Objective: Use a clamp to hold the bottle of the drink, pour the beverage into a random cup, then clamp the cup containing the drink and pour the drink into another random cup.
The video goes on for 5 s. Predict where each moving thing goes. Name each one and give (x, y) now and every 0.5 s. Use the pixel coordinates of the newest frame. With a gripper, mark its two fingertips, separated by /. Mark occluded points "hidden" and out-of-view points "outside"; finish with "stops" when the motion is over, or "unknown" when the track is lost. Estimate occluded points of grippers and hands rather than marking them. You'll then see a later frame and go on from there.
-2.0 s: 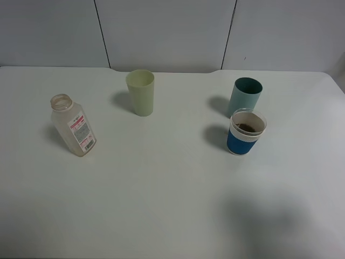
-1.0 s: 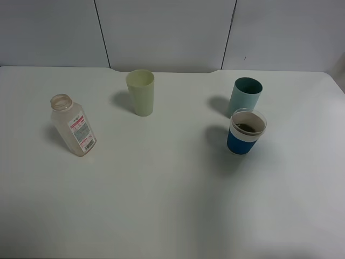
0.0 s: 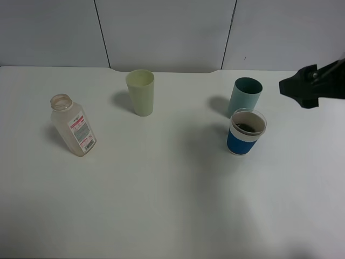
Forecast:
clear cup with blue sleeve: (245, 133) (245, 133) (245, 133) (245, 133) (245, 133) (245, 133) (245, 133) (246, 132) (247, 132) (253, 128) (271, 114)
black robot gripper: (281, 90)/(281, 83) (273, 129)/(273, 122) (257, 156)/(258, 150) (243, 158)/(249, 152) (242, 148)/(256, 140) (234, 147)/(257, 134) (229, 145)/(253, 130) (230, 143)/(252, 130) (232, 142)/(251, 130) (238, 138)/(257, 126) (253, 123)/(274, 113)

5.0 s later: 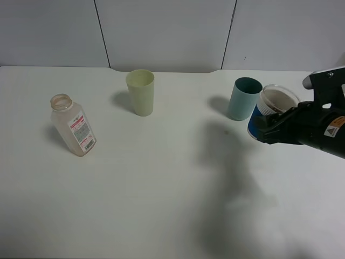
clear cup with blue sleeve: (272, 113) (301, 93) (329, 78) (311, 70) (293, 64) (294, 64) (292, 61) (287, 58) (288, 55) (291, 53) (294, 53)
black robot gripper: (255, 122)/(275, 112) (283, 97)/(303, 88) (309, 80)/(330, 72) (292, 72)/(318, 67) (275, 68)/(303, 61) (277, 71)/(302, 57) (277, 72)/(299, 54) (273, 72)/(293, 50) (275, 71)/(292, 46) (279, 70)/(294, 44) (283, 71)/(296, 43)

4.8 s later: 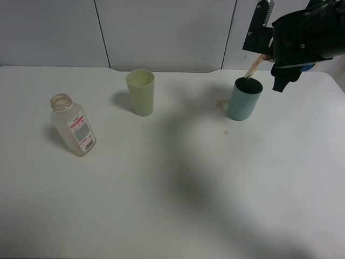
clear cup with blue sleeve: (292, 53) (295, 52) (296, 51) (297, 50) (295, 48) (292, 52) (269, 55) (224, 48) (205, 97) (196, 135) (193, 141)
black robot gripper: (281, 71)/(295, 43) (285, 71)/(297, 42) (290, 70)/(296, 41) (294, 69)/(295, 40) (295, 67)/(292, 37) (288, 70)/(292, 42) (258, 65)/(275, 49) (210, 47)/(237, 47) (193, 107)/(217, 98) (186, 149)/(208, 136) (184, 155)/(207, 140)

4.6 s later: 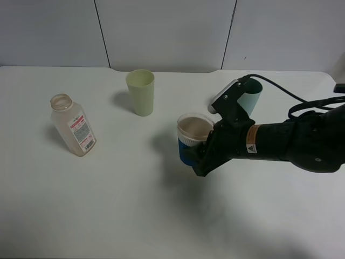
clear cup with blue sleeve: (195, 140) (193, 141) (191, 142) (189, 143) stops
black robot gripper: (185, 154)/(207, 140) (184, 155)/(206, 140) (182, 157)/(206, 141) (181, 159)/(205, 141) (188, 140)/(212, 128) (195, 120)/(220, 113) (284, 95)/(294, 87) outside outside outside outside

